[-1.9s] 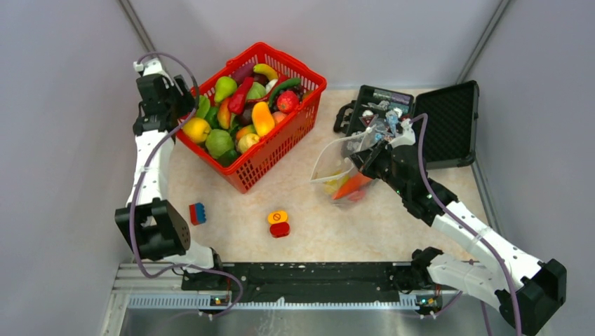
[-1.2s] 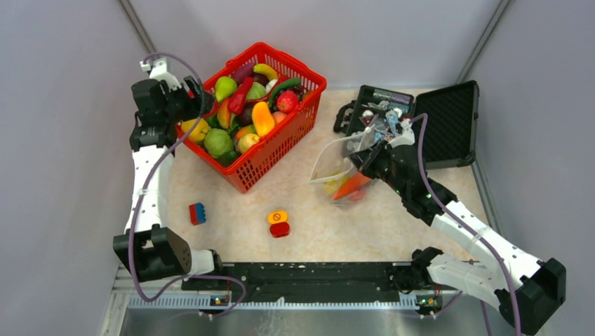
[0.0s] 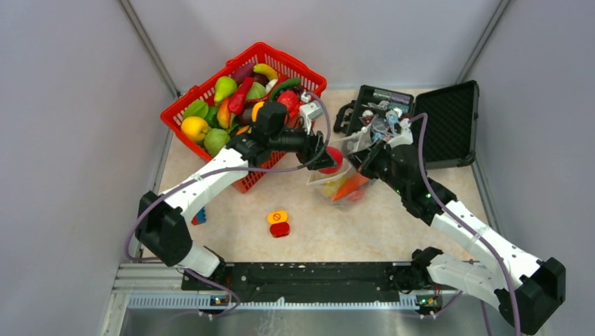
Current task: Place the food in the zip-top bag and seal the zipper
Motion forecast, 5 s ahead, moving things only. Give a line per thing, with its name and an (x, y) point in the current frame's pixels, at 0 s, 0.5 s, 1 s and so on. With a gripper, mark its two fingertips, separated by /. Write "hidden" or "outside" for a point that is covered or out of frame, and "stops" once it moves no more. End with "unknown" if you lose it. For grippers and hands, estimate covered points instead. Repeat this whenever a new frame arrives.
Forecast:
clear dotted zip-top bag: (344, 173) (344, 172) (345, 171) (354, 169) (356, 172) (353, 174) (352, 174) (351, 174) (350, 173) (347, 172) (343, 174)
red apple: (330, 160) (333, 165) (328, 173) (337, 173) (342, 179) (338, 181) (337, 181) (337, 181) (334, 180) stops
yellow-orange mango: (263, 119) (263, 119) (263, 119) (263, 119) (263, 119) (263, 119) (263, 119) (263, 116) (287, 124) (313, 134) (330, 142)
orange carrot: (351, 186) (350, 186) (349, 185) (357, 186) (364, 189) (361, 190) (360, 190) (359, 190) (357, 190) (353, 189) (350, 189)
robot's left gripper: (329, 153)/(337, 164) (334, 152)/(344, 163) (327, 145)/(342, 161) (270, 116)/(296, 128) (245, 118)/(271, 119) (248, 114)/(270, 113) (258, 116)/(269, 115) (252, 109)/(264, 108) (276, 111)/(285, 114) (313, 127)/(322, 132) (330, 136)/(339, 141)
robot's right gripper: (347, 155)/(347, 155) (349, 155)/(349, 155) (347, 155)/(347, 155) (364, 152)/(364, 152) (358, 157)/(358, 157) (357, 157)/(357, 157) (356, 157)/(356, 157) (356, 157)/(356, 157) (356, 157)/(356, 157) (355, 157)/(355, 157) (348, 159)/(348, 159)

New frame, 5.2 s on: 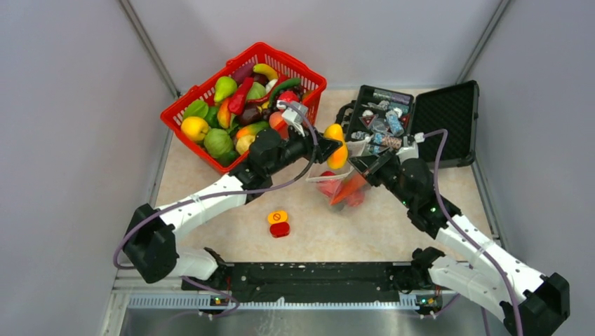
clear dotted zip-top bag: (342, 175) (352, 178) (356, 177) (358, 176) (356, 176) (351, 177) (339, 172) (343, 214) (346, 233) stops
red apple: (329, 183) (337, 187) (338, 185) (339, 183) (339, 187) (339, 187) (324, 182) (326, 231) (333, 259) stops
yellow-orange mango: (336, 147) (349, 155) (349, 157) (350, 159) (350, 165) (354, 172) (343, 171) (349, 224) (357, 255) stops
orange carrot: (350, 189) (355, 191) (357, 191) (359, 191) (358, 193) (353, 194) (328, 188) (336, 208) (341, 221) stops
robot's left gripper: (331, 137)/(341, 142) (343, 147)/(356, 153) (332, 151)/(352, 165) (308, 155)/(329, 165) (315, 167)/(329, 172) (327, 176)/(327, 176) (327, 157)/(327, 157) (309, 161)/(310, 162) (306, 187)/(316, 198) (301, 249)/(311, 265) (306, 265)/(320, 279)
robot's right gripper: (349, 158)/(349, 158) (356, 155)/(356, 156) (362, 155)/(362, 156) (363, 155)/(363, 156) (360, 157)/(360, 157) (359, 158)/(359, 158) (360, 158)/(363, 160) (368, 156)/(383, 154) (364, 171)/(380, 173) (370, 192)/(385, 199) (367, 199)/(381, 207)

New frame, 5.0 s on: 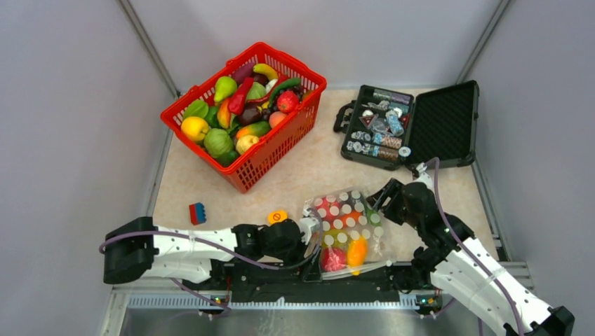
clear dotted zip-top bag: (346, 233) (346, 232) (349, 230) (343, 217) (334, 211) (328, 217) (328, 216) (329, 216) (329, 216) (329, 214) (332, 208)
red apple: (334, 259) (333, 258) (342, 249) (338, 227) (325, 218) (307, 224) (306, 224) (306, 224) (306, 224) (306, 222) (309, 217)
yellow-orange mango: (357, 256) (356, 256) (359, 255) (346, 245) (334, 238) (328, 242) (328, 242) (328, 242) (328, 242) (327, 242) (324, 236)
orange carrot: (341, 221) (341, 220) (344, 218) (337, 209) (334, 203) (331, 210) (332, 210) (332, 210) (332, 210) (332, 208) (333, 203)
robot's left gripper: (307, 265)/(321, 278) (318, 271)/(322, 275) (326, 259)/(326, 259) (323, 211)/(323, 211) (321, 165)/(321, 165) (295, 197)/(308, 199) (278, 222)/(294, 225) (277, 225)/(293, 228) (278, 228)/(293, 230) (284, 229)/(294, 230) (294, 224)/(295, 224)
robot's right gripper: (367, 199)/(381, 207) (366, 197)/(379, 205) (368, 197)/(381, 205) (369, 192)/(384, 197) (358, 198)/(371, 187) (358, 201)/(371, 196) (357, 222)/(369, 230) (355, 246)/(368, 254) (351, 249)/(358, 254) (349, 248)/(350, 249) (346, 232)/(347, 232)

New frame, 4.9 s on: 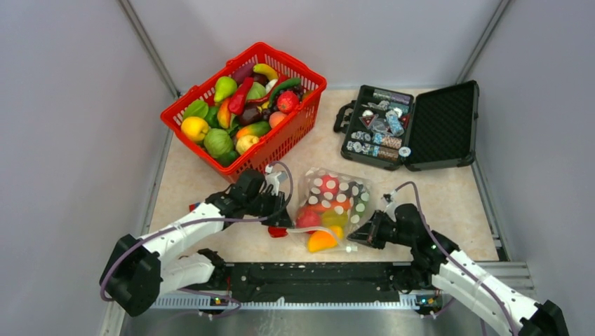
clear dotted zip-top bag: (332, 209) (334, 198) (333, 186) (336, 183) (341, 182) (343, 182) (342, 181) (337, 189) (334, 205) (325, 210) (322, 211)
red apple: (309, 219) (314, 202) (320, 191) (325, 191) (325, 190) (324, 190) (325, 188) (317, 192) (310, 206) (307, 214) (307, 217)
yellow-orange mango: (324, 239) (324, 218) (322, 185) (324, 180) (324, 179) (324, 179) (325, 177) (329, 182) (328, 196) (320, 198) (317, 199)
orange carrot: (333, 204) (337, 195) (350, 189) (358, 190) (358, 190) (358, 190) (357, 188) (342, 203) (334, 219) (330, 215) (329, 213)
robot's left gripper: (292, 226)/(294, 226) (301, 201)/(301, 201) (297, 162)/(297, 162) (287, 156)/(293, 158) (299, 187)/(309, 201) (304, 180)/(313, 196) (309, 189)/(313, 196) (312, 180)/(312, 180) (307, 202)/(307, 202) stops
robot's right gripper: (347, 237)/(347, 237) (347, 205)/(347, 205) (349, 171)/(349, 171) (353, 162)/(353, 162) (352, 160)/(352, 161) (352, 160)/(352, 160) (353, 158)/(353, 159) (355, 161)/(355, 162) (359, 178)/(367, 177) (360, 180)/(375, 166) (338, 170)/(343, 150)

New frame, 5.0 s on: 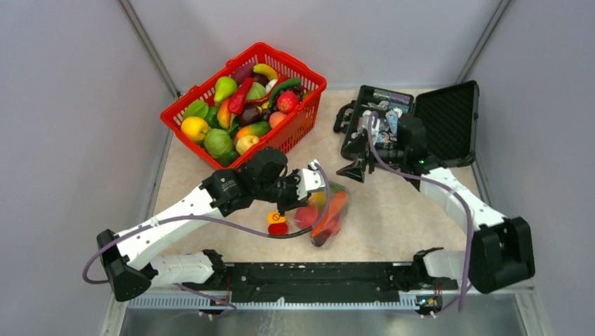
clear dotted zip-top bag: (322, 211) (321, 211) (321, 211) (321, 211) (321, 211) (321, 210) (321, 188) (322, 166) (331, 196) (322, 196) (322, 196)
red apple: (307, 217) (306, 216) (305, 216) (305, 215) (305, 215) (305, 215) (305, 189) (306, 164) (315, 199) (309, 196) (309, 196)
yellow-orange mango: (317, 199) (316, 198) (315, 197) (315, 197) (314, 197) (314, 196) (320, 181) (325, 165) (332, 195) (329, 198) (328, 199)
orange carrot: (329, 213) (328, 213) (328, 213) (328, 213) (328, 213) (328, 213) (330, 196) (331, 178) (337, 211) stops
robot's left gripper: (309, 205)/(309, 205) (307, 204)/(307, 204) (306, 203)/(306, 203) (306, 202)/(306, 202) (305, 203)/(305, 203) (304, 203)/(304, 203) (298, 200)/(298, 200) (270, 169)/(287, 191) (305, 151)/(321, 180) (340, 160)/(347, 184) (344, 166)/(346, 176)
robot's right gripper: (337, 171)/(341, 151) (327, 173)/(324, 155) (315, 175)/(311, 160) (314, 180)/(310, 168) (309, 174)/(308, 169) (310, 176)/(310, 173) (315, 171)/(315, 171) (340, 154)/(340, 154) (343, 171)/(343, 171) (342, 177)/(342, 177) (342, 179)/(342, 178)

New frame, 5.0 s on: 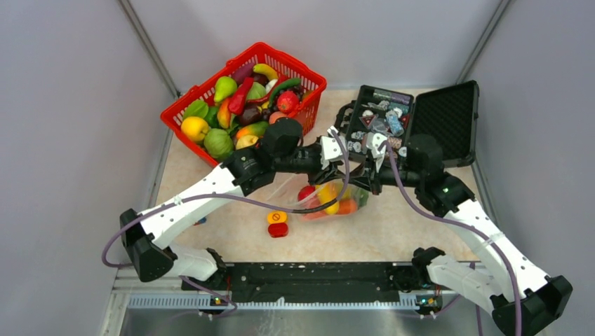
robot's left gripper: (344, 166)/(346, 176) (344, 177)/(344, 183) (343, 179)/(343, 179) (340, 177)/(340, 177) (334, 180)/(334, 180) (335, 181)/(335, 181) (336, 182)/(336, 182) (336, 181)/(336, 181) (332, 180)/(332, 180) (323, 183)/(323, 183) (330, 183)/(330, 183)
robot's right gripper: (342, 179)/(342, 178) (342, 178)/(342, 178) (342, 179)/(342, 179) (343, 178)/(343, 178) (343, 180)/(343, 180) (340, 188)/(344, 172) (337, 185)/(338, 176) (336, 180)/(336, 179) (340, 177)/(340, 177) (340, 182)/(343, 173) (335, 185)/(339, 163)

